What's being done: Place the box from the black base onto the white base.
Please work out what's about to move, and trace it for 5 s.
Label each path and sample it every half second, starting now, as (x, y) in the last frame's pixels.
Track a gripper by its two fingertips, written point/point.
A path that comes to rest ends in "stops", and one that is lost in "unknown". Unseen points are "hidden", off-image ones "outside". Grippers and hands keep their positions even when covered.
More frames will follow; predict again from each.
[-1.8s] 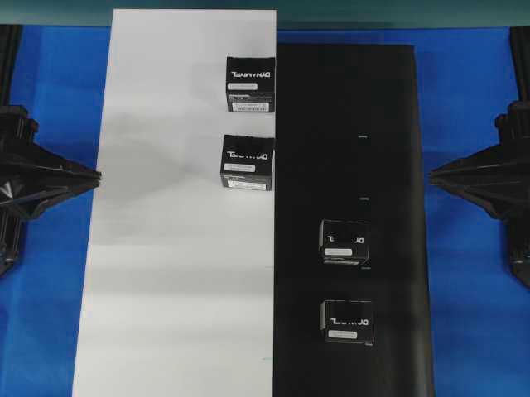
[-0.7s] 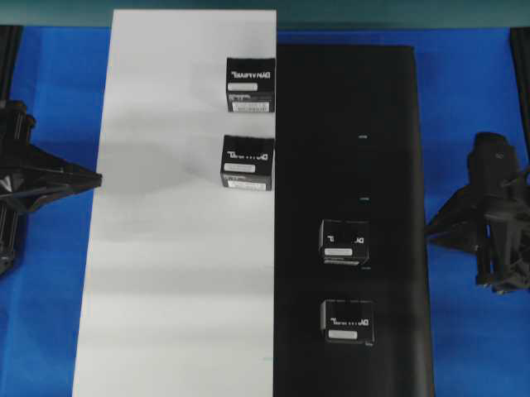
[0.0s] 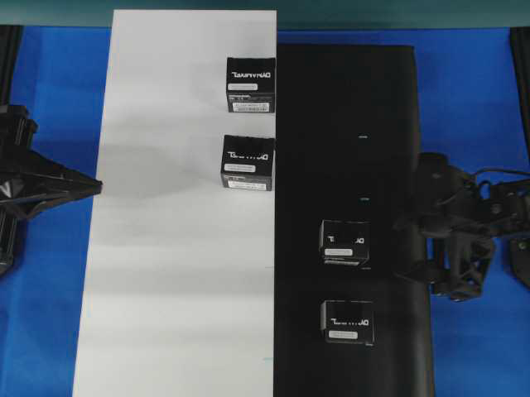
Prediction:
black Dynamixel box: (344, 242) (344, 242) (344, 242) (345, 241) (347, 239) (332, 241) (295, 245) (264, 239) (245, 236) (246, 239) (246, 241)
robot's right gripper: (398, 281)/(396, 223) (363, 277)/(363, 221) (340, 274)/(340, 218) (340, 272)/(342, 220) (349, 262)/(349, 228) (337, 269)/(337, 231) (287, 280)/(288, 239) (253, 276)/(256, 236) (244, 265)/(248, 226) (246, 269)/(250, 230) (243, 284)/(249, 219)

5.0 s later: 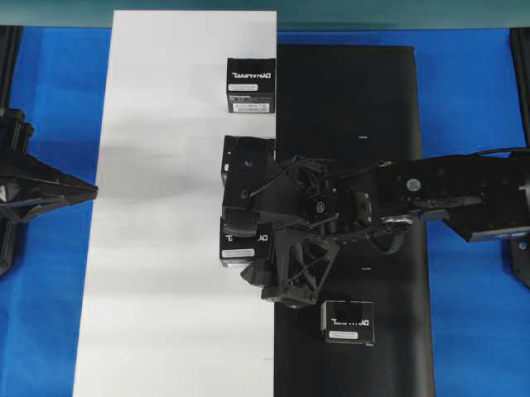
robot's right gripper: (243, 283)/(249, 218) (265, 282)/(270, 217) (351, 305)/(349, 236) (423, 354)/(408, 280) (437, 342)/(423, 268) (465, 290)/(457, 214) (485, 245)/(483, 168) (466, 236)/(462, 159) (462, 231)/(460, 156) stops

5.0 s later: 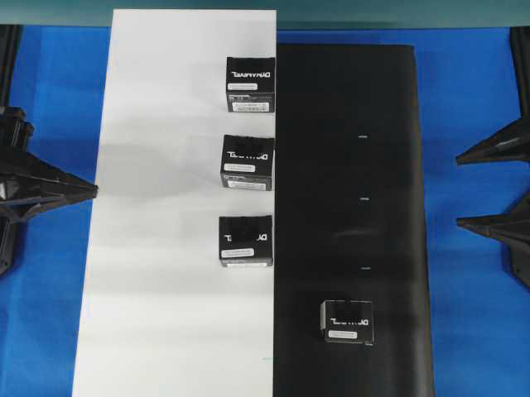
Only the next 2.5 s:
robot's right gripper: (465, 230)/(462, 155) (464, 232)/(461, 157) (461, 234)/(458, 161) (473, 236)/(467, 161) (475, 232)/(468, 159) (477, 233)/(470, 159)

